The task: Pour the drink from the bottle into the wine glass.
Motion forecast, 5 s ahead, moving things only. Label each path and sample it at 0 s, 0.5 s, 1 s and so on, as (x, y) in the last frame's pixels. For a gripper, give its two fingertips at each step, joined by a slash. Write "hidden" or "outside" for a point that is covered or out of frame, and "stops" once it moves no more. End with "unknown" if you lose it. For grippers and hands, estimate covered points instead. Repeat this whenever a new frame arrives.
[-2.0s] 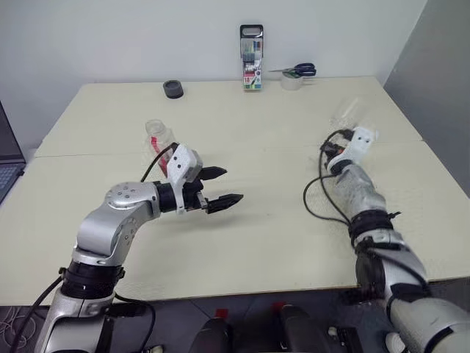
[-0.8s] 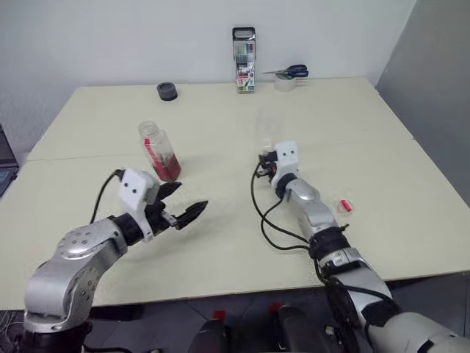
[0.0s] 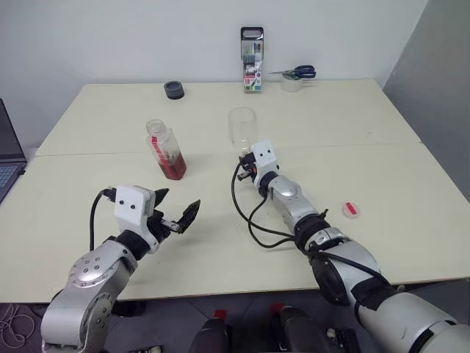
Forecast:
clear drink bottle with red stripe: (166, 150) (166, 150) (168, 150) (170, 149) (171, 149) (172, 149) (172, 149) (172, 149) (172, 149) (180, 136) (199, 106)
left gripper: (170, 188)/(201, 199) (169, 185)/(200, 196) (159, 183)/(190, 192) (147, 176)/(180, 182) (141, 159)/(175, 166) (144, 150)/(177, 155) (148, 149)/(182, 154) (153, 148)/(187, 152) (158, 148)/(187, 152) (169, 137)/(191, 141) (188, 106)/(210, 114)
right gripper: (243, 157)/(249, 155) (230, 163)/(254, 151) (255, 171)/(279, 156) (279, 176)/(301, 155) (284, 176)/(306, 148) (283, 173)/(307, 146) (286, 170)/(311, 145) (289, 166)/(315, 143) (291, 166)/(318, 144) (291, 164)/(320, 143) (287, 158)/(318, 134)

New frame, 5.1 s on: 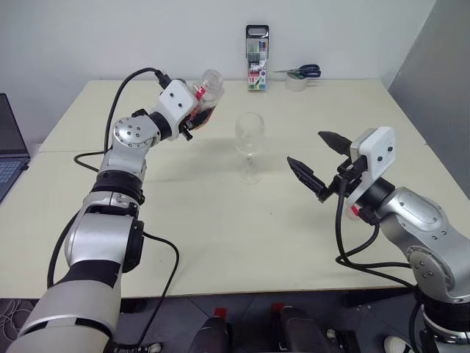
clear drink bottle with red stripe: (203, 100) (207, 100) (208, 100) (209, 99) (209, 96) (211, 92) (214, 88) (214, 84) (213, 82) (214, 80) (213, 75)
left gripper: (192, 99)/(214, 108) (205, 92)/(218, 110) (209, 88)/(216, 110) (213, 88)/(215, 111) (214, 85)/(213, 108) (216, 80)/(212, 104) (218, 76)/(212, 100) (219, 72)/(210, 95) (218, 69)/(209, 92) (218, 68)/(210, 91) (215, 65)/(212, 85)

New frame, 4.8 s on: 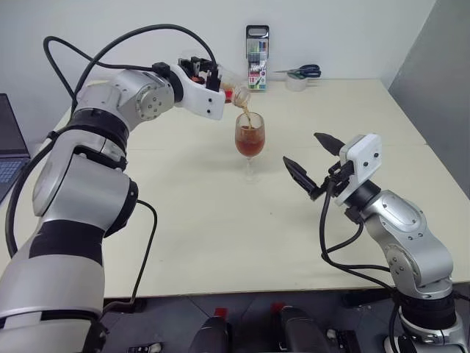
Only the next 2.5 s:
clear drink bottle with red stripe: (215, 78) (198, 69) (176, 76) (165, 139) (169, 151) (167, 151)
left gripper: (220, 66)/(211, 89) (195, 64)/(203, 79) (165, 78)/(189, 83) (155, 138)/(177, 140) (158, 150)/(182, 153) (153, 154)/(189, 159)
right gripper: (283, 156)/(314, 134) (280, 161)/(309, 137) (278, 173)/(303, 145) (280, 199)/(298, 165) (280, 195)/(299, 162) (283, 196)/(304, 165)

